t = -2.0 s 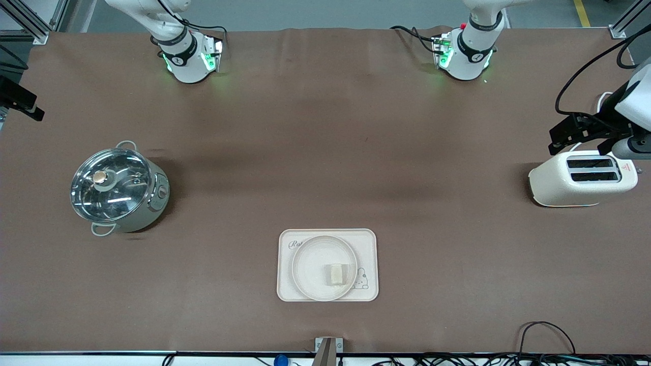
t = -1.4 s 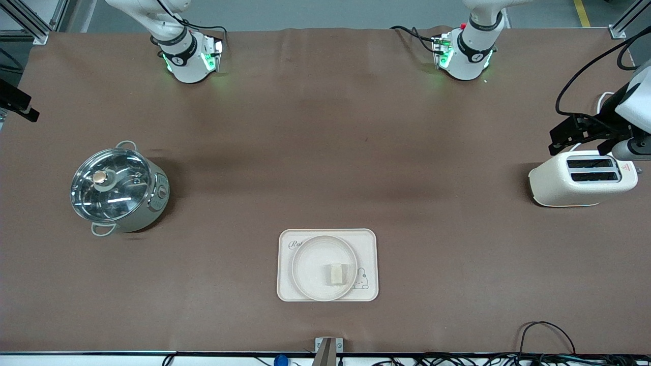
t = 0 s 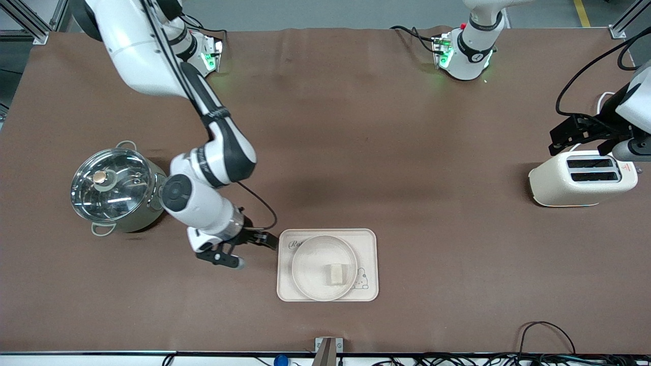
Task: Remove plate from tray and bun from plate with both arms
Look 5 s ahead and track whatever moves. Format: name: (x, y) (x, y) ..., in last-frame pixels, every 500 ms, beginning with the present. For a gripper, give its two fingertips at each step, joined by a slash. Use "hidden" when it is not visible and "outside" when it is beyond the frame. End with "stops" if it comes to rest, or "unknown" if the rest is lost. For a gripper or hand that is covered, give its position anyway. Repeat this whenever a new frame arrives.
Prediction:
round cream plate: (324, 268) (324, 268) (324, 269) (324, 273) (330, 275) (336, 255) (340, 218) (333, 207) (325, 203) stops
small white bun: (338, 273) (338, 273) (338, 275) (337, 278) (343, 281) (349, 261) (351, 224) (345, 213) (337, 209) stops
robot's left gripper: (553, 152)/(598, 152) (553, 152)/(598, 152) (553, 152)/(598, 152) (553, 152)/(598, 152) (550, 152)/(594, 152) (490, 135)/(532, 131) (432, 122)/(471, 116) (396, 123)/(432, 121) (379, 145)/(413, 143) (345, 179)/(374, 175) (328, 200)/(356, 198)
robot's right gripper: (248, 242)/(275, 248) (281, 259)/(304, 265) (286, 266)/(301, 270) (291, 270)/(297, 271) (297, 273)/(299, 273) (321, 258)/(322, 258) (316, 216)/(317, 216) (298, 204)/(300, 204) (289, 198)/(305, 197) (225, 187)/(251, 188) (105, 146)/(138, 146)

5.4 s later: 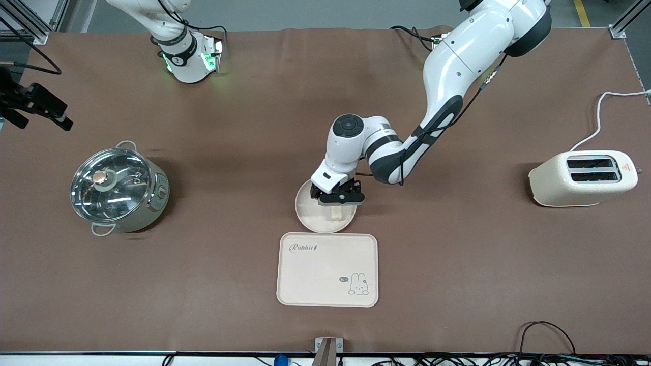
small white bun: (337, 209) (341, 215) (346, 220) (404, 226) (471, 223) (458, 211) (463, 213) stops
robot's left gripper: (319, 201)/(345, 201) (332, 213)/(346, 213) (336, 217)/(342, 217) (401, 226)/(406, 226) (467, 224)/(474, 223) (443, 224)/(462, 224) (472, 223)/(505, 224) (490, 211)/(527, 215) (519, 185)/(559, 186) (562, 141)/(607, 143) (546, 133)/(589, 136)
robot's right gripper: (29, 126)/(70, 128) (17, 110)/(60, 113) (3, 117)/(44, 121) (4, 114)/(45, 117) (1, 112)/(43, 116) outside/(41, 114) (1, 114)/(46, 114) (17, 116)/(61, 114) (20, 114)/(64, 112) (14, 112)/(58, 111) (7, 108)/(51, 108)

